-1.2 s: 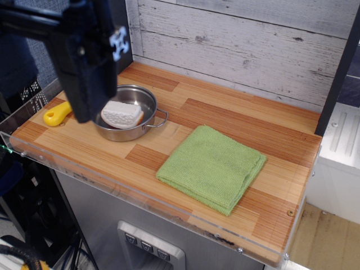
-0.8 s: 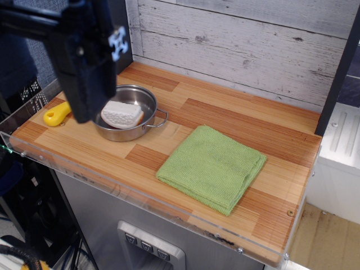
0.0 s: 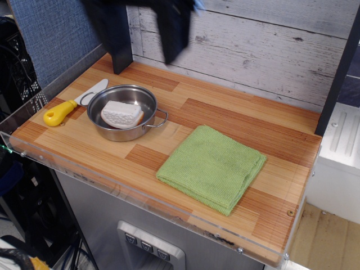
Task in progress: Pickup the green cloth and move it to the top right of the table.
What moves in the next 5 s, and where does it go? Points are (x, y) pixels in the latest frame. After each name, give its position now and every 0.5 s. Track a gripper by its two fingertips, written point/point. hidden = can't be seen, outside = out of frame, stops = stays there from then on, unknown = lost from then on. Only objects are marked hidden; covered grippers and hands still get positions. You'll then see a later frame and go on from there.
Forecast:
green folded cloth: (212, 169) (212, 169) (212, 169) (212, 169) (212, 169) (215, 167) (220, 163) (234, 144) (234, 135) (235, 127) (235, 127)
black robot gripper: (111, 52)/(169, 62) (135, 121)/(187, 144) (142, 137)/(191, 156) (155, 151)/(201, 170) (168, 164)/(210, 183) (183, 166)/(223, 185) (198, 160)/(236, 181) (211, 139)/(250, 155) (211, 131)/(250, 144) (211, 118)/(250, 127) (206, 85)/(250, 92)

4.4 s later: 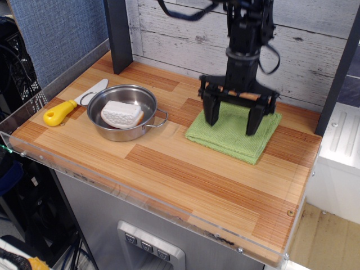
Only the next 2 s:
black robot gripper: (211, 124)/(250, 134) (207, 91)/(250, 99) (203, 59)/(250, 64) (189, 35)/(240, 39) (184, 30)/(235, 34)

